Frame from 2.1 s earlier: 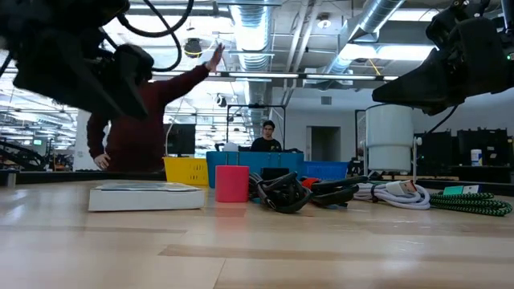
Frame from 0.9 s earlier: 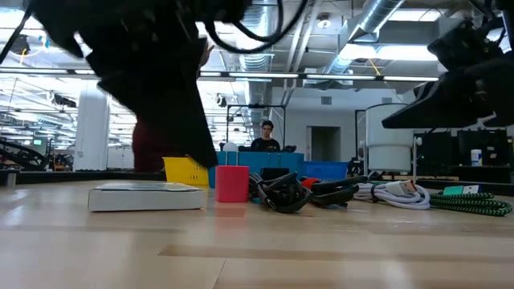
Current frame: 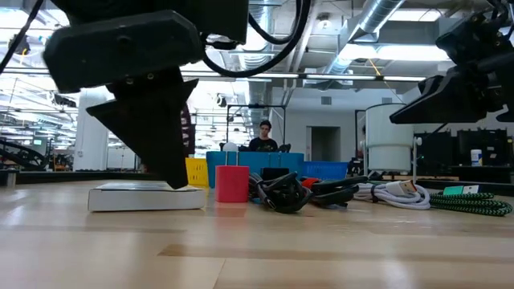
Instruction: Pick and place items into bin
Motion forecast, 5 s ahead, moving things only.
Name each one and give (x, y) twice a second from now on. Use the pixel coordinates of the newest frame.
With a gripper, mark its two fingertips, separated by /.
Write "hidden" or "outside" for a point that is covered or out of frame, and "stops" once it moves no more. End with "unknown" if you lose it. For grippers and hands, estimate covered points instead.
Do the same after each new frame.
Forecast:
flat white and green Acer box: (147, 197) (147, 197) (149, 197) (147, 197) (145, 197) (140, 197) (130, 198) (122, 198) stops
robot's left gripper: (175, 168)/(179, 181) (176, 168)/(179, 181) (174, 203)/(174, 222) (167, 217)/(167, 230) (168, 221)/(168, 221) (164, 204)/(164, 204) (159, 165)/(159, 165) (163, 152)/(163, 152) (171, 154)/(172, 158) (163, 152)/(164, 169) (141, 197)/(136, 225)
robot's right gripper: (393, 120)/(390, 120) (395, 125)/(392, 124) (396, 129)/(393, 128) (397, 130)/(393, 129) (398, 131)/(395, 130) (398, 131)/(395, 130) (398, 131)/(394, 130) (397, 129)/(394, 128) (397, 127)/(394, 127) (398, 129)/(394, 128) (400, 132)/(396, 131)

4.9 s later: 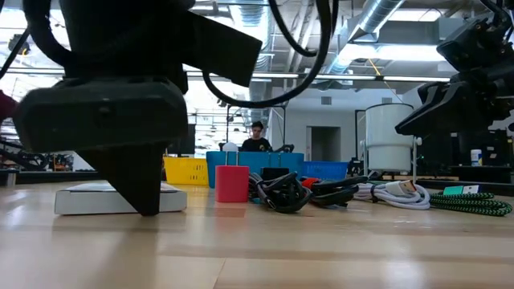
flat white and green Acer box: (122, 198) (124, 198) (141, 193) (129, 193) (132, 195) (134, 196) (133, 189) (131, 192) (128, 197) (123, 197) (123, 197)
robot's left gripper: (140, 190)/(136, 217) (139, 233)/(135, 246) (150, 223)/(150, 223) (140, 209)/(140, 209) (151, 210)/(151, 210) (161, 194)/(161, 194) (156, 173)/(156, 173) (156, 170)/(156, 170) (137, 163)/(137, 163) (155, 95)/(155, 95) outside
robot's right gripper: (400, 131)/(396, 130) (401, 132)/(396, 131) (401, 132)/(396, 131) (401, 132)/(396, 131) (401, 133)/(397, 132) (401, 132)/(397, 131) (402, 131)/(397, 131) (388, 92)/(382, 92) (367, 57)/(359, 61) (356, 71)/(349, 75) (359, 68)/(352, 73)

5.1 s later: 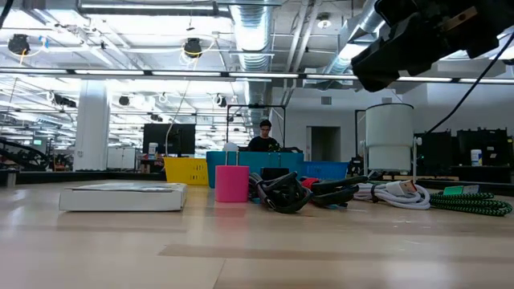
flat white and green Acer box: (123, 197) (123, 197) (123, 197) (123, 197) (123, 197) (124, 198) (118, 199) (112, 199) (111, 199) (105, 200) (101, 201)
robot's left gripper: outside (119, 28)/(119, 28) (136, 53)/(136, 53) (133, 114)/(133, 114) (127, 154)/(127, 154) (119, 187)/(119, 187) (104, 187)/(104, 187) (102, 166)/(102, 166) (90, 181)/(90, 181) (73, 189)/(73, 189) (64, 193)/(64, 193)
robot's right gripper: (361, 66)/(353, 71) (350, 45)/(343, 50) (346, 32)/(339, 37) (331, 56)/(328, 60) (322, 88)/(319, 92) (321, 83)/(318, 87) stops

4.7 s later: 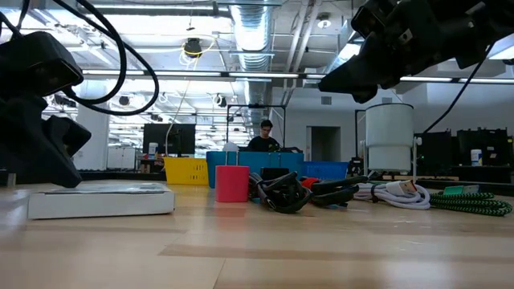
flat white and green Acer box: (102, 201) (100, 201) (97, 201) (91, 202) (86, 203) (79, 203) (72, 204) (67, 204) (73, 203) (78, 202) (86, 201)
robot's left gripper: (67, 189)/(67, 189) (64, 193)/(64, 193) (54, 207)/(54, 207) (49, 209)/(49, 209) (49, 210)/(49, 210) (21, 214)/(21, 214) (21, 215)/(21, 215) (26, 213)/(26, 213) (34, 210)/(34, 210) (44, 207)/(44, 207) (52, 211)/(52, 211)

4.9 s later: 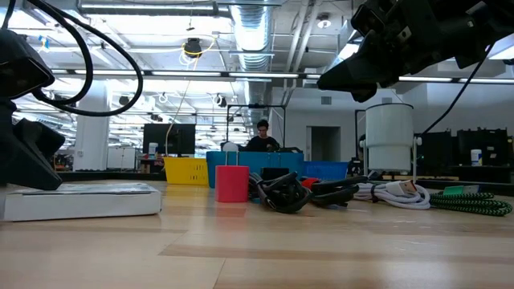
flat white and green Acer box: (83, 201) (99, 201) (116, 201) (119, 201) (119, 201) (119, 201) (118, 199) (118, 199) (118, 200) (120, 199) (93, 203)
robot's left gripper: (47, 207)/(47, 207) (55, 218)/(55, 218) (54, 218)/(54, 218) (54, 218)/(54, 218) (56, 217)/(56, 217) (56, 217)/(56, 217) (54, 217)/(54, 217) (54, 217)/(54, 217) (55, 215)/(55, 215) (53, 216)/(53, 216) (47, 218)/(47, 218)
robot's right gripper: (320, 81)/(317, 85) (319, 81)/(316, 85) (319, 81)/(316, 85) (322, 78)/(319, 82) (304, 41)/(296, 71) (269, 11)/(267, 65) (239, 18)/(243, 76) (234, 48)/(244, 99) (214, 61)/(227, 112) (208, 72)/(224, 119) (211, 89)/(230, 137)

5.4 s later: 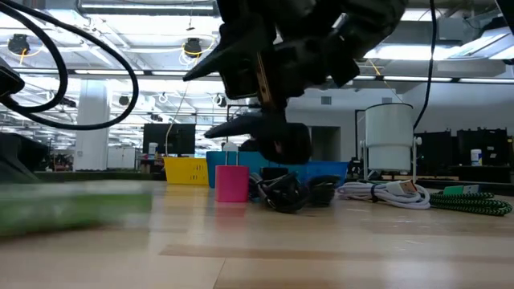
flat white and green Acer box: (55, 209) (50, 212) (45, 215) (49, 215) (55, 214) (61, 214) (70, 212) (79, 210) (83, 209) (87, 208) (90, 207)
black cable bundle with red tie: (316, 191) (316, 191) (316, 191) (316, 191) (316, 191) (316, 191) (321, 191) (327, 191) stops
robot's left gripper: (29, 229)/(29, 229) (20, 214)/(20, 214) (24, 180)/(24, 180) outside outside outside (25, 190)/(25, 190) (51, 189)/(51, 189) (59, 187)/(59, 187) (60, 187)/(60, 187) (65, 187)/(65, 187)
robot's right gripper: (188, 80)/(206, 132) (191, 78)/(208, 128) (194, 75)/(210, 127) (196, 79)/(212, 130) (196, 80)/(211, 130) (217, 68)/(213, 119) (308, 166)/(273, 171) (261, 137)/(231, 120) (240, 123)/(223, 98) (225, 175)/(210, 134) (209, 164)/(197, 124)

